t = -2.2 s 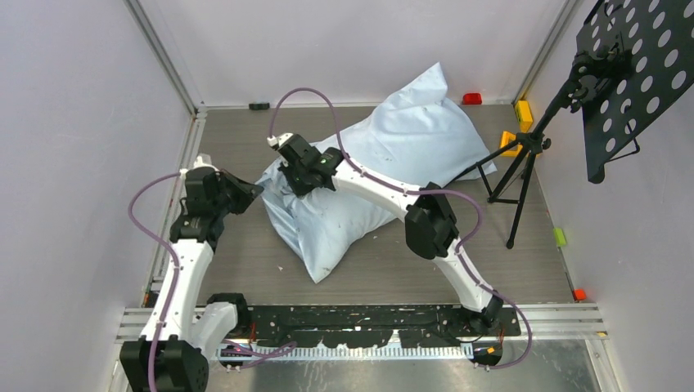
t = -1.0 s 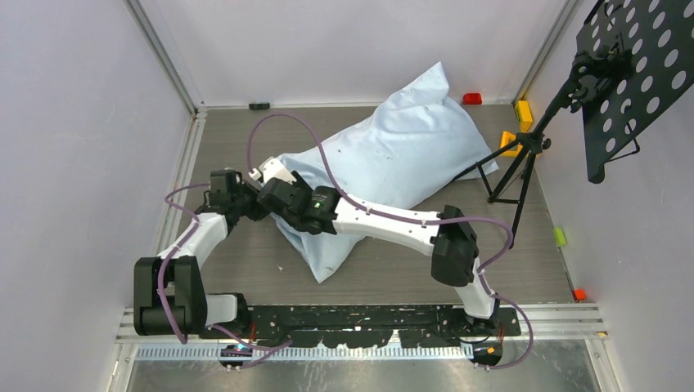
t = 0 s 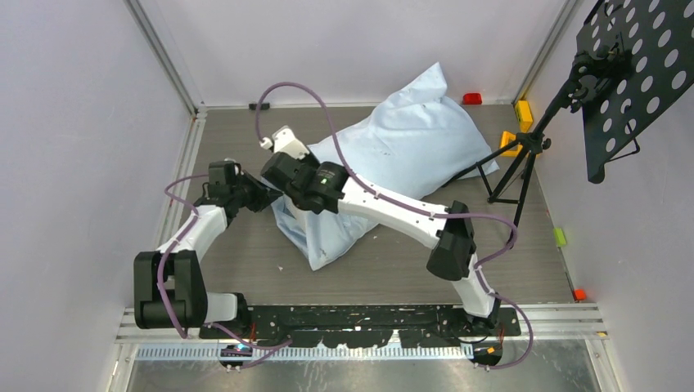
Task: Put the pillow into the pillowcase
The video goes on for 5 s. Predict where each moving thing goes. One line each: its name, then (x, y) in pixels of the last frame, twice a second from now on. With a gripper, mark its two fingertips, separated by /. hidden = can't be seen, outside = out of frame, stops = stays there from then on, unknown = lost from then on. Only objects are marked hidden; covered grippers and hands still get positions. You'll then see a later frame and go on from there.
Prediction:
robot's left gripper: (280, 194)/(280, 193) (276, 162)/(277, 162) (293, 175)/(296, 172) (286, 190)/(300, 178) (282, 198)/(298, 188) (297, 197)/(304, 193) (312, 192)/(313, 192) (326, 222)/(327, 222) (318, 217)/(323, 215) (273, 208)/(282, 204) (246, 216)/(251, 208)
robot's right gripper: (320, 168)/(320, 168) (347, 171)/(347, 171) (329, 159)/(329, 159) (327, 159)/(327, 159) (327, 159)/(327, 159) (328, 158)/(328, 158) (329, 158)/(330, 158) (319, 160)/(328, 158) (308, 155)/(319, 152) (296, 158)/(308, 155) (280, 207)/(292, 196)

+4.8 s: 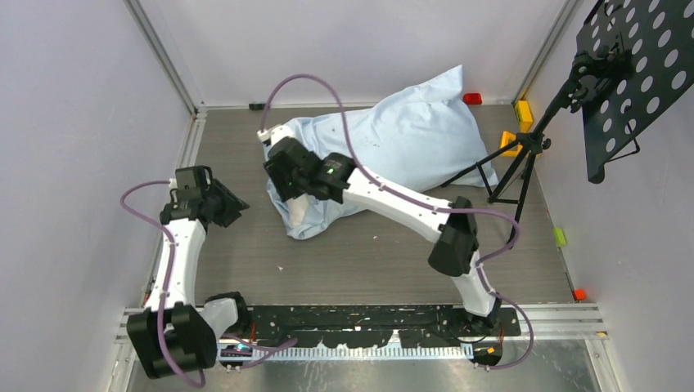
robot's left gripper: (241, 213)/(248, 205) (249, 211)/(255, 203) (251, 214)/(257, 204) (277, 208)/(284, 200) (284, 198)/(290, 192) (283, 194)/(293, 188) (284, 187)/(292, 182) (286, 190)/(287, 190) (282, 193)/(283, 192) (288, 203)/(288, 203) (286, 186)/(286, 186)
robot's right gripper: (280, 190)/(292, 182) (294, 214)/(304, 201) (299, 213)/(308, 203) (311, 204)/(311, 204) (312, 203)/(312, 203) (312, 201)/(312, 201) (312, 200)/(312, 200) (312, 190)/(312, 190) (303, 183)/(303, 183) (297, 190)/(297, 190) (297, 180)/(297, 180)

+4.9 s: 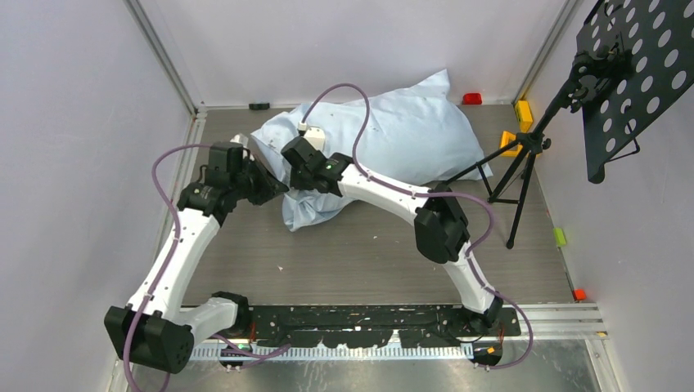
robot's left gripper: (287, 189)/(288, 188) (279, 194)/(279, 194) (279, 205)/(280, 204) (272, 196)/(273, 195) (282, 211)/(283, 210) (270, 206)/(282, 197) (260, 192)/(271, 186) (258, 196)/(274, 188) (278, 200)/(279, 199) (309, 178)/(310, 177) (309, 172)/(316, 164)
robot's right gripper: (297, 180)/(297, 180) (292, 194)/(300, 193) (296, 200)/(301, 198) (293, 221)/(299, 218) (282, 190)/(296, 186) (310, 207)/(325, 198) (319, 193)/(319, 193) (313, 187)/(313, 187) (302, 185)/(302, 185) (292, 174)/(292, 174) (290, 181)/(290, 181)

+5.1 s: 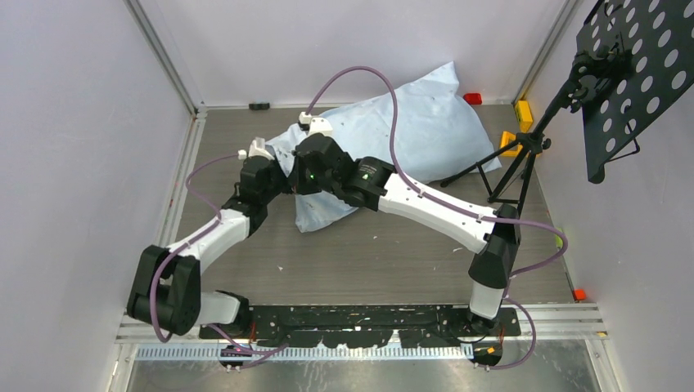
light blue pillowcase: (382, 144) (382, 144) (382, 144) (383, 144) (384, 144) (385, 144) (385, 144) (380, 147) (376, 150) (371, 153) (365, 153)
robot's left gripper: (309, 173)/(317, 164) (300, 191)/(309, 184) (293, 198)/(299, 194) (316, 197)/(316, 197) (313, 195)/(319, 190) (302, 202)/(306, 200) (277, 218)/(278, 217) (257, 210)/(258, 210) (255, 197)/(258, 195) (291, 212)/(308, 207) (317, 224)/(321, 223)
robot's right gripper: (290, 181)/(290, 181) (289, 182)/(289, 182) (290, 183)/(290, 183) (290, 186)/(290, 186) (292, 186)/(292, 186) (293, 189)/(293, 189) (287, 185)/(287, 185) (285, 212)/(285, 212) (263, 193)/(280, 189) (330, 156)/(355, 154) (389, 140)/(414, 143)

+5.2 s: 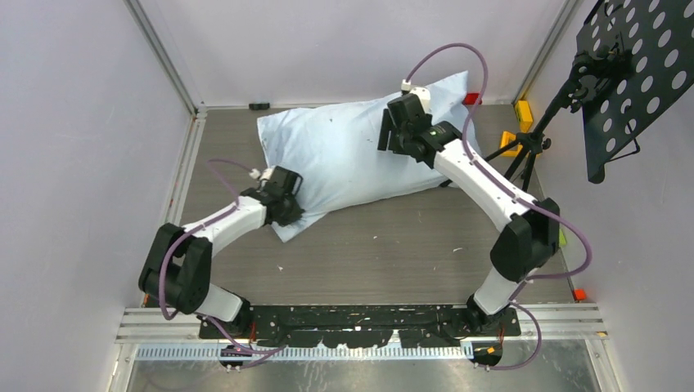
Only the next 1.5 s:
light blue pillowcase: (363, 153) (349, 150) stops
robot's left gripper: (297, 217)/(298, 216) (260, 205)/(263, 202) (275, 183)/(304, 175) (290, 188)/(323, 187)
robot's right gripper: (385, 143)/(409, 146) (356, 151)/(378, 151) (359, 142)/(386, 144) (380, 159)/(407, 164)

